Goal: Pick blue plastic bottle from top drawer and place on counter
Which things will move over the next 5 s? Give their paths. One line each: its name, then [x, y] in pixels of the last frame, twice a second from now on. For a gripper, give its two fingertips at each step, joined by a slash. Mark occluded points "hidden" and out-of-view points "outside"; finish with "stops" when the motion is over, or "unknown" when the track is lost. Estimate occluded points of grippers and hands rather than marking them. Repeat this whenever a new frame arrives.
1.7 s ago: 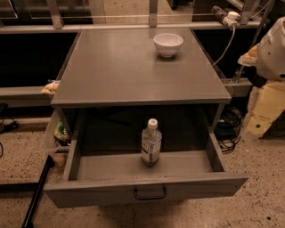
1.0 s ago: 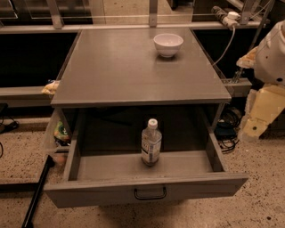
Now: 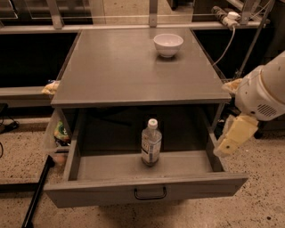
robot gripper with yellow fingers: [217, 154]/[222, 87] [207, 156]/[214, 93] [196, 159]/[203, 98] [185, 162]/[191, 104] [174, 165]/[179, 109] [163, 158]/[170, 115] [157, 155]/[166, 113] [150, 155]/[161, 113] [144, 158]/[154, 117] [139, 156]/[149, 122] [138, 151]/[145, 128]

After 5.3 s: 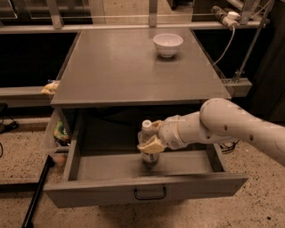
clear plastic bottle with white cap: [149, 143] [149, 131] [147, 114] [145, 96] [144, 79] [142, 66] [140, 59] [142, 62] stops
robot gripper with yellow fingers: [138, 147]/[143, 130] [138, 134]/[142, 116] [135, 117]/[140, 98] [133, 99]/[138, 80] [131, 81]/[136, 64] [130, 67]/[135, 51] [129, 59]/[134, 45] [131, 60]/[136, 47] [131, 61]/[136, 49] [130, 65]/[137, 47] [129, 68]/[137, 45]

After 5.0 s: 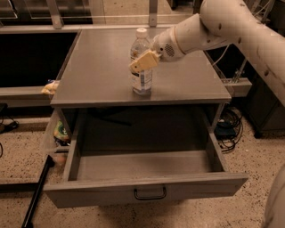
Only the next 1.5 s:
robot gripper with yellow fingers: [129, 68]/[137, 45] [127, 75]/[139, 39] [130, 65]/[142, 30] [133, 57]/[144, 21]

